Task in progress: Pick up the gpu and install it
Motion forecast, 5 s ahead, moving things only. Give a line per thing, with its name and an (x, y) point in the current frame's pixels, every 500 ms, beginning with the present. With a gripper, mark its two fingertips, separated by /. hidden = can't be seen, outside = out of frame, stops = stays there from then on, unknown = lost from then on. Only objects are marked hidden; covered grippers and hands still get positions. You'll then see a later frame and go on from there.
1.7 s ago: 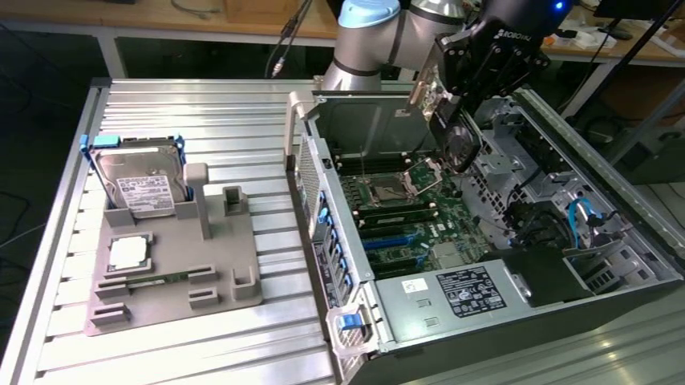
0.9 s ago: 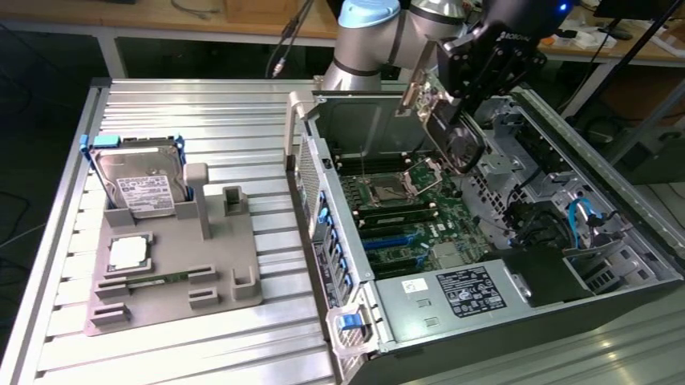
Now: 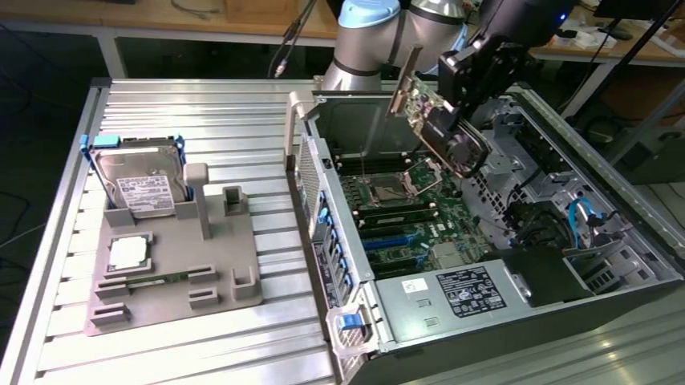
graphics card with black fan: (440, 123) (437, 128) (435, 133) (434, 135) stops
gripper: (457, 121)/(447, 123) (453, 128)/(444, 131) (451, 133)/(443, 136) (449, 136)/(441, 140) stops

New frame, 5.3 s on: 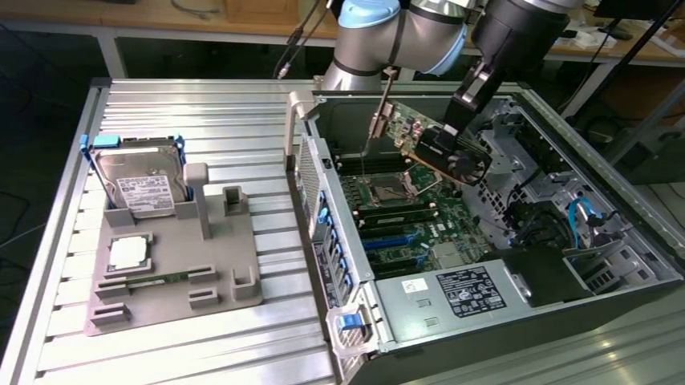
graphics card with black fan: (432, 140) (432, 140) (432, 142) (431, 144) (431, 146) (431, 149) (430, 151) (429, 154) (428, 157) (427, 160) (427, 164)
gripper: (449, 137)/(444, 143) (449, 137)/(444, 143) (449, 138)/(445, 144) (448, 138)/(446, 145) (447, 139)/(446, 147) (446, 142)/(446, 150) (446, 145)/(446, 153) (445, 147)/(446, 155) (444, 149)/(446, 157) stops

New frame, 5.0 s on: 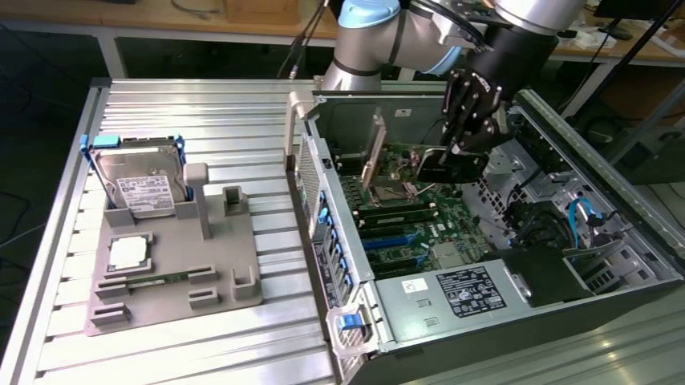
graphics card with black fan: (427, 164) (426, 167) (425, 171) (424, 175) (421, 178) (417, 182) (415, 186) (412, 189) (410, 192) (408, 198) (401, 209)
gripper: (443, 152)/(447, 161) (443, 154)/(447, 163) (442, 156)/(448, 165) (441, 160)/(447, 168) (439, 163)/(445, 172) (433, 168)/(439, 177) (428, 173)/(433, 182) (425, 177)/(430, 186) (422, 181)/(428, 190) (420, 185)/(425, 193) (412, 198)/(417, 207)

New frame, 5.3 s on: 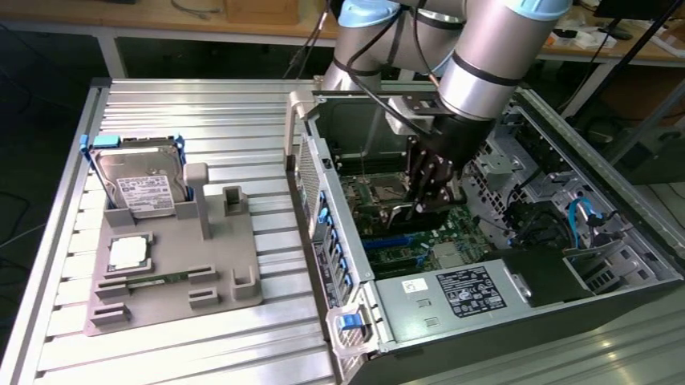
graphics card with black fan: (397, 216) (393, 222) (391, 222) (390, 222) (389, 225) stops
gripper: (409, 207)/(413, 215) (405, 213)/(409, 222) (404, 213)/(408, 222) (402, 213)/(406, 222) (401, 214)/(405, 223) (401, 215)/(404, 224) stops

